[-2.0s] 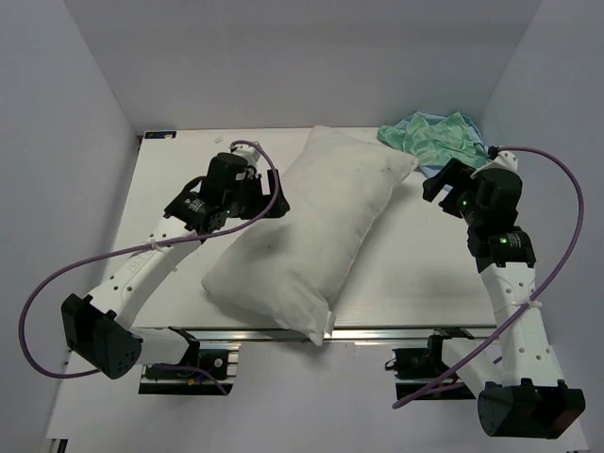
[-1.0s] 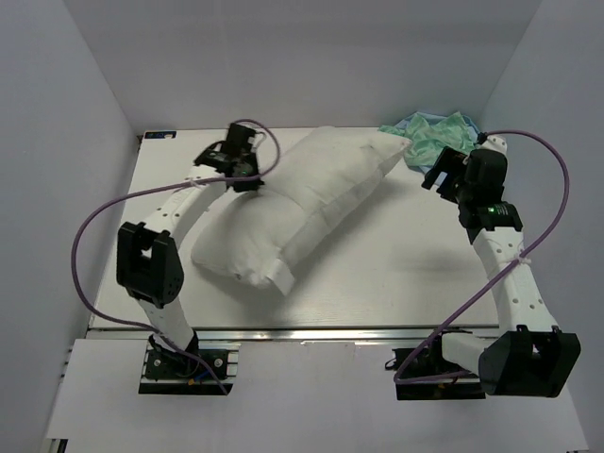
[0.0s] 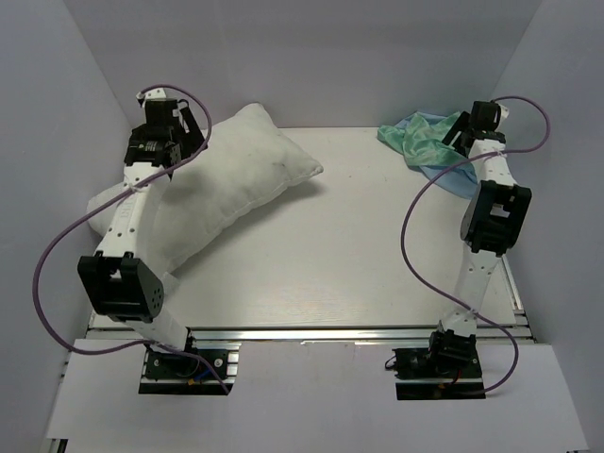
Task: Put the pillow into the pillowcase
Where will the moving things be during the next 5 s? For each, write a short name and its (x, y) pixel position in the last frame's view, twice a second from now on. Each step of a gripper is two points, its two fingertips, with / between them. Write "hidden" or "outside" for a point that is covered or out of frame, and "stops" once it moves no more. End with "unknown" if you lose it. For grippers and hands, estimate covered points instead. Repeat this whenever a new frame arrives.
blue and green pillowcase: (438, 148) (438, 149) (414, 167) (371, 195) (360, 202) (361, 199) (364, 189) (386, 184) (419, 123) (392, 118) (373, 136)
robot's left gripper: (166, 156)/(196, 143) (174, 142)/(206, 131) (206, 171)/(232, 161) (264, 212)/(291, 210) (253, 253)/(281, 247) (262, 247)/(284, 238) (279, 228)/(279, 228) (282, 169)/(282, 169) (257, 71)/(257, 71) (221, 42)/(221, 42) (223, 38)/(223, 38)
robot's right gripper: (451, 144)/(474, 157) (455, 161)/(455, 161) (394, 160)/(394, 160) (371, 221)/(402, 224) (373, 182)/(402, 184) (325, 175)/(348, 172) (346, 165)/(346, 165) (480, 152)/(480, 152) (576, 40)/(576, 40) (584, 17)/(584, 17) outside

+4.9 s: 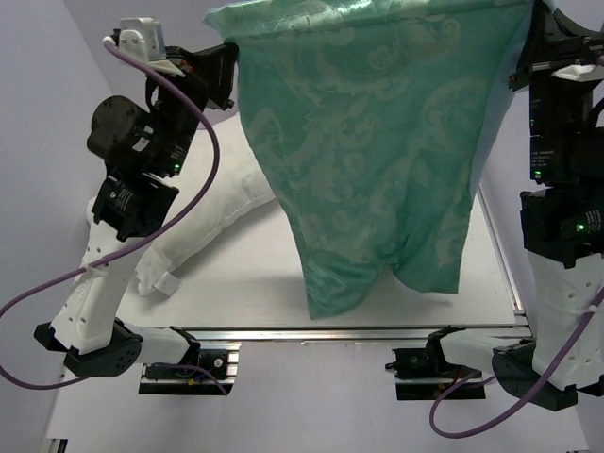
blue and green pillowcase: (374, 138) (367, 119) (373, 148) (420, 154) (385, 127) (366, 180) (356, 225) (354, 229) (354, 229) (382, 235) (384, 242)
robot's left gripper: (229, 41)/(229, 41) (184, 43)/(184, 43) (245, 18)/(245, 18) (330, 46)/(330, 46) (283, 56)/(283, 56) (241, 210)/(261, 204) (221, 212)/(250, 201) (280, 242)/(307, 241) (293, 236)/(320, 236) (338, 182)/(363, 185) (334, 175)/(358, 180)
robot's right gripper: outside outside outside outside (521, 45)/(521, 45) (379, 240)/(382, 236) (373, 265)/(392, 255) (395, 194)/(424, 201) (401, 212)/(426, 219) (373, 286)/(394, 289) (346, 229)/(370, 230)

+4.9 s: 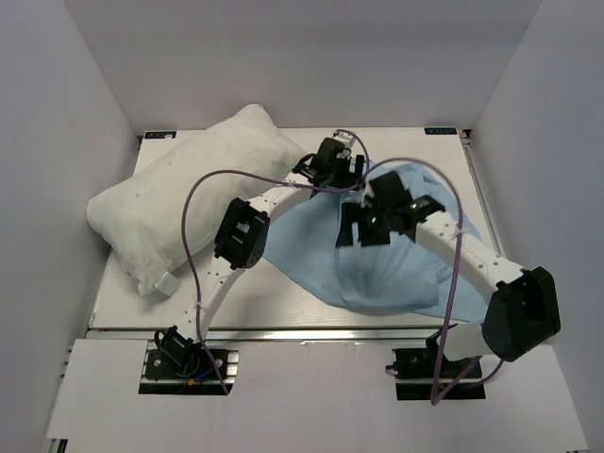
blue and green pillowcase: (384, 243) (384, 241) (387, 241) (429, 214) (425, 210) (419, 209) (391, 205) (364, 211) (367, 206) (369, 195) (363, 194)
robot's left gripper: (338, 177)/(362, 182) (288, 213)/(316, 214) (287, 247)/(314, 245) (329, 173)/(351, 171) (321, 153)/(344, 153) (288, 214)/(313, 219) (251, 224)/(281, 223) (256, 226)/(285, 225) (292, 248)/(318, 249) (301, 189)/(324, 187) (303, 184)/(325, 185)
robot's right gripper: (338, 245)/(361, 245) (358, 181)/(385, 180) (381, 193)/(382, 193) (443, 177)/(464, 186) (404, 206)/(432, 213) (392, 266)/(420, 267) (334, 232)/(336, 232) (335, 184)/(360, 190) (432, 211)/(457, 225) (434, 248)/(435, 249) (410, 233)/(410, 233)

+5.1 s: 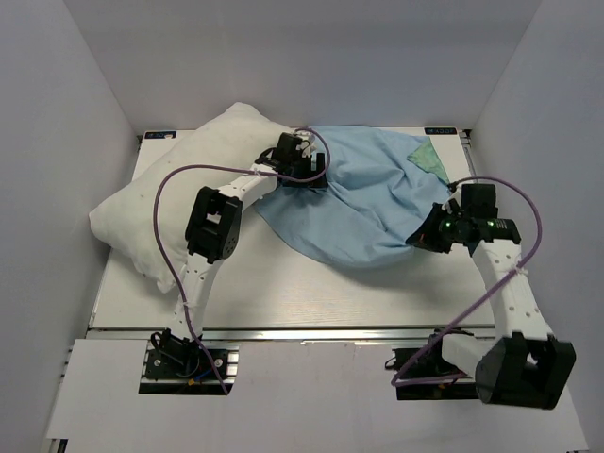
blue and green pillowcase: (361, 194) (364, 206) (365, 204) (366, 199) (366, 194) (366, 195) (365, 195) (359, 198) (358, 216) (357, 216) (365, 219)
robot's left gripper: (303, 185)/(325, 186) (303, 182)/(327, 185) (262, 232)/(290, 232) (240, 247)/(269, 243) (247, 236)/(276, 234) (252, 231)/(281, 229) (243, 237)/(273, 234) (235, 236)/(266, 233) (239, 232)/(270, 229) (267, 226)/(295, 225) (269, 215)/(296, 212)
robot's right gripper: (408, 242)/(408, 242) (398, 225)/(424, 232) (346, 291)/(369, 277) (345, 259)/(345, 259) (362, 214)/(373, 209) (348, 244)/(367, 232) (359, 266)/(359, 266) (342, 276)/(342, 276) (356, 311)/(369, 304) (359, 224)/(382, 224) (388, 196)/(408, 198)

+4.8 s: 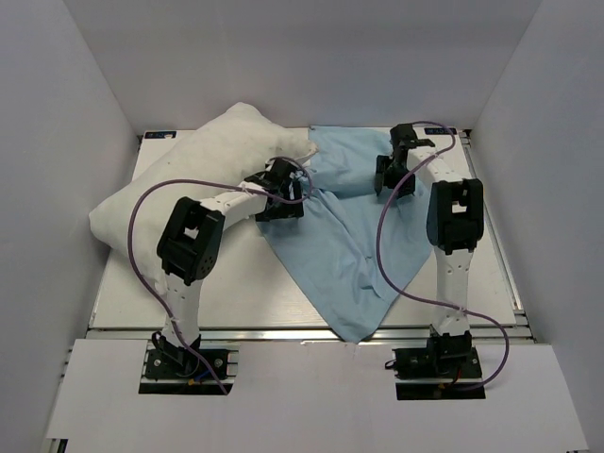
white pillow: (198, 190) (198, 190) (198, 190) (200, 189) (211, 188) (226, 187) (240, 189) (251, 206) (259, 217) stops
blue and green pillowcase: (357, 216) (385, 225) (392, 226) stops
robot's left gripper: (269, 219)/(296, 216) (292, 191)/(317, 192) (309, 171)/(332, 176) (291, 147)/(320, 153) (238, 124)/(267, 117) (248, 145)/(248, 145) (280, 144)/(280, 144) (300, 215)/(300, 215) (302, 215)/(302, 215) (299, 214)/(299, 214) (308, 215)/(308, 215)
robot's right gripper: (378, 194)/(398, 196) (434, 218)/(455, 227) (427, 201)/(450, 206) (377, 198)/(402, 195) (373, 200)/(398, 199) (376, 211)/(401, 208) (378, 201)/(404, 200) (376, 206)/(397, 208) (367, 204)/(382, 206) (385, 194)/(385, 194) (389, 175)/(389, 175)

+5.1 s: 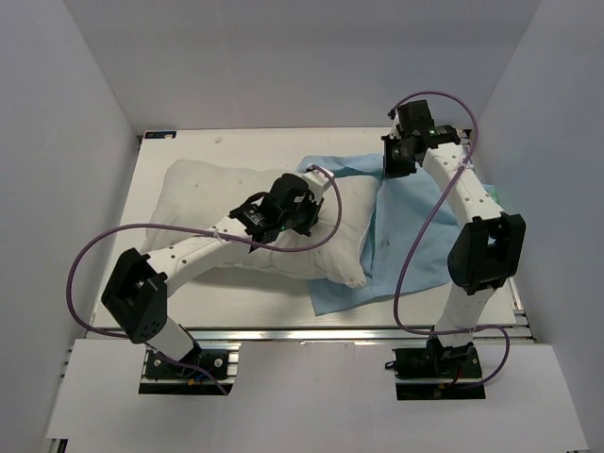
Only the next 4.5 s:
white pillow: (264, 219) (276, 209) (287, 206) (291, 207) (293, 210) (293, 210) (292, 209) (292, 205) (299, 203) (307, 209)
blue and green pillowcase: (391, 226) (391, 224) (391, 223) (393, 222) (395, 222) (395, 222) (395, 222) (398, 218) (405, 212) (407, 218)
robot's left gripper: (315, 218)/(315, 218) (326, 184)/(326, 184) (345, 178)/(345, 178) (341, 185)/(351, 189) (331, 180)/(358, 196) (334, 203)/(354, 226) (342, 219)/(349, 228) (347, 212)/(347, 212) (367, 192)/(367, 192) (369, 204)/(389, 212)
robot's right gripper: (384, 177)/(384, 177) (375, 181)/(375, 181) (376, 184)/(376, 184) (373, 211)/(383, 211) (390, 213)/(412, 214) (407, 237)/(426, 243) (398, 241)/(404, 243) (409, 227)/(409, 227) (393, 220)/(393, 220) (390, 227)/(390, 227)

